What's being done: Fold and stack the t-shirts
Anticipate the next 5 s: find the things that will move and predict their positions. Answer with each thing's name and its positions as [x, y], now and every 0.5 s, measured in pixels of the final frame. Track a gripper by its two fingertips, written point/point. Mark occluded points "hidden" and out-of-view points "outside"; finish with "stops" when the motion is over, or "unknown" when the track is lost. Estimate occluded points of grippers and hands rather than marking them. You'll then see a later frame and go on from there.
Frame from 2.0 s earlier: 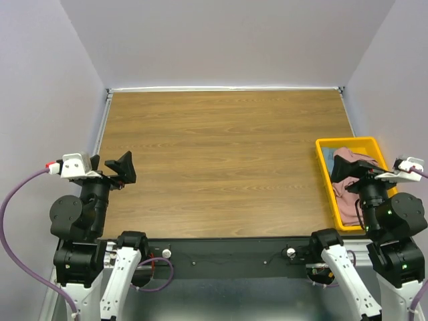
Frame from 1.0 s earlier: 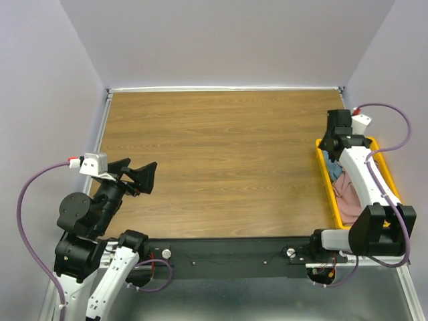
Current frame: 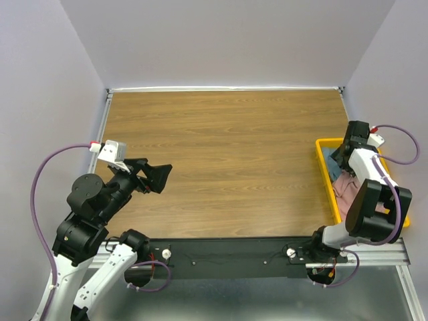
pink t-shirt: [357, 187] [357, 187] [357, 183] [357, 184] [356, 184] [355, 171] [350, 134] [266, 139] [199, 152] [188, 151] [187, 151]
robot's left gripper: [149, 159]/[171, 164] [151, 162]/[172, 166] [151, 162]/[172, 165] [154, 162]/[174, 165] [154, 161]/[175, 164] [155, 159]/[176, 162] [155, 156]/[176, 159] [147, 156]/[168, 157] [141, 161]/[160, 159] [154, 162]/[174, 158] [158, 157]/[179, 155]
robot's right gripper: [340, 162]/[352, 173] [350, 170]/[350, 170] [366, 149]/[366, 149] [351, 165]/[359, 171] [363, 169]/[365, 170] [384, 145]/[384, 145] [408, 64]/[408, 64] [214, 71]/[219, 70] [251, 122]/[268, 124] [331, 147]/[342, 157] [348, 176]/[355, 188]

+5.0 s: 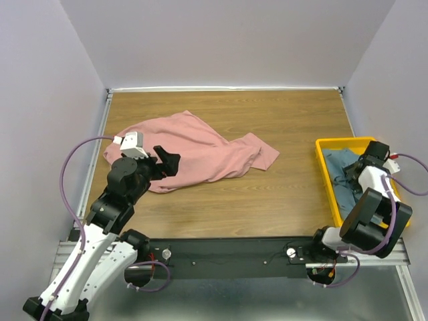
pink t-shirt: [187, 151] [187, 151] [187, 151] [190, 152] [197, 154] [199, 154] [199, 154] [199, 154] [206, 147] [209, 135] [209, 134]
robot's left gripper: [158, 157]/[179, 155] [164, 155]/[184, 150] [149, 171]/[163, 162] [152, 154]/[158, 151] [180, 114]/[191, 112] [160, 135]/[180, 131] [174, 177]/[190, 170] [180, 183]/[191, 175] [168, 156]/[168, 156] [151, 114]/[162, 111] [176, 155]/[179, 155]
robot's right gripper: [348, 176]/[355, 188] [313, 131]/[326, 143] [257, 157]/[269, 159] [255, 177]/[257, 177] [241, 215]/[245, 213] [246, 160]/[258, 159] [230, 137]/[240, 140] [224, 129]/[232, 132] [271, 132]/[271, 132] [284, 139]/[292, 143] [234, 167]/[238, 166]

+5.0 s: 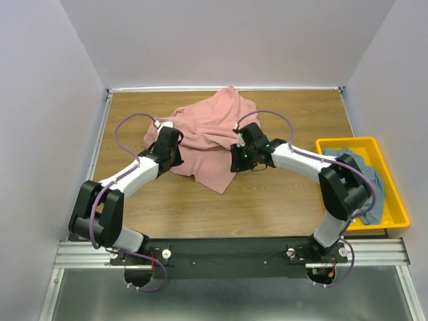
pink t-shirt: [209, 134] [209, 134] [209, 134] [206, 134] [206, 134] [206, 134] [206, 134] [217, 129] [227, 127] stops
robot's left gripper: [176, 159]/[178, 158] [176, 157]/[176, 157] [161, 138]/[164, 137] [148, 133]/[161, 131] [171, 173]/[182, 172] [175, 167]/[185, 166] [175, 173]/[184, 172] [174, 176]/[184, 175] [174, 177]/[183, 176] [170, 167]/[183, 162] [187, 177]/[197, 174]
robot's right gripper: [232, 169]/[237, 168] [220, 182]/[224, 180] [188, 203]/[193, 199] [226, 158]/[237, 156] [271, 151]/[280, 159] [262, 144]/[270, 153] [257, 150]/[257, 151] [274, 101]/[278, 101] [272, 134]/[281, 135] [284, 143]/[291, 148] [285, 144]/[292, 148]

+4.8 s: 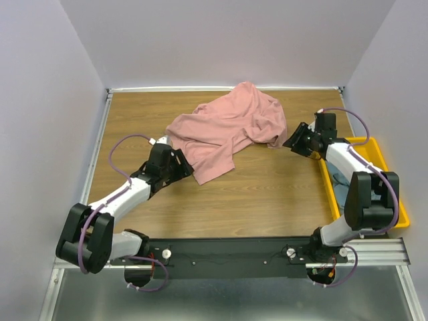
pink t-shirt: [227, 127] [227, 127] [227, 127] [227, 127] [227, 127] [225, 128] [222, 127] [218, 126] [214, 120] [220, 139] [219, 140]
robot's left gripper: [180, 174]/[193, 169] [189, 180]/[198, 178] [192, 173]/[200, 171] [194, 171]/[198, 170] [185, 162]/[185, 162] [167, 142]/[167, 142] [164, 142]/[164, 142] [155, 133]/[155, 133] [137, 117]/[137, 117] [143, 144]/[143, 144] [142, 144]/[142, 144]
robot's right gripper: [284, 144]/[291, 149] [285, 147]/[291, 151] [284, 148]/[291, 152] [284, 148]/[291, 152] [283, 152]/[290, 157] [271, 150]/[279, 153] [263, 146]/[271, 148] [271, 144]/[271, 144] [307, 113]/[314, 113] [283, 148]/[292, 149] [278, 163]/[286, 166]

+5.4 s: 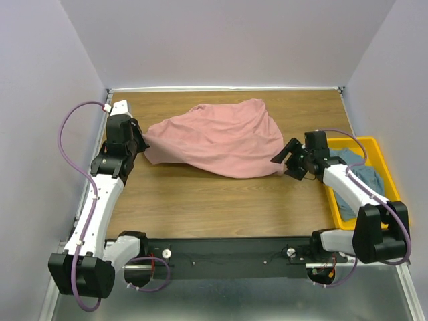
pink t-shirt: [218, 139] [218, 139] [205, 125] [192, 97] [189, 96] [149, 171] [139, 187] [141, 188] [145, 187] [158, 182] [172, 178]
robot's left gripper: [142, 138]/[142, 138] [141, 136]/[141, 136] [134, 125]/[134, 125] [92, 41]/[92, 41] [44, 23]/[44, 23] [125, 74]/[125, 74] [134, 109]/[146, 104] [111, 96]/[129, 88] [123, 134]/[140, 126] [125, 143]/[142, 136] [130, 152]/[147, 145]
robot's right gripper: [272, 160]/[284, 171] [257, 164]/[266, 176] [262, 162]/[262, 162] [289, 59]/[289, 59] [341, 38]/[341, 38] [283, 88]/[287, 89] [212, 162]/[220, 159] [183, 200]/[187, 196] [185, 207]/[189, 203] [200, 192]/[200, 192] [243, 148]/[248, 146]

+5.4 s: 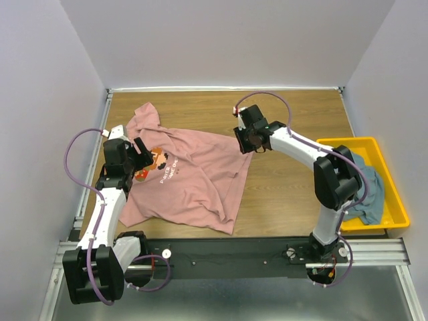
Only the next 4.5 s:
pink t-shirt: [183, 174] [183, 174] [183, 174] [189, 170] [200, 164] [205, 161] [206, 160] [206, 160] [209, 159] [215, 156]
robot's left gripper: [134, 159]/[150, 153] [134, 157]/[150, 151] [134, 157]/[150, 151] [133, 157]/[149, 151] [130, 161]/[146, 154] [135, 157]/[148, 152] [132, 167]/[142, 161] [135, 171]/[141, 168] [130, 171]/[130, 171] [128, 172]/[128, 172]
robot's right gripper: [241, 150]/[246, 148] [241, 159]/[244, 157] [243, 156]/[243, 156] [251, 134]/[251, 134] [273, 116]/[273, 116] [270, 116]/[270, 116] [272, 115]/[272, 115] [271, 115]/[271, 115] [281, 113]/[281, 113] [290, 100]/[290, 100]

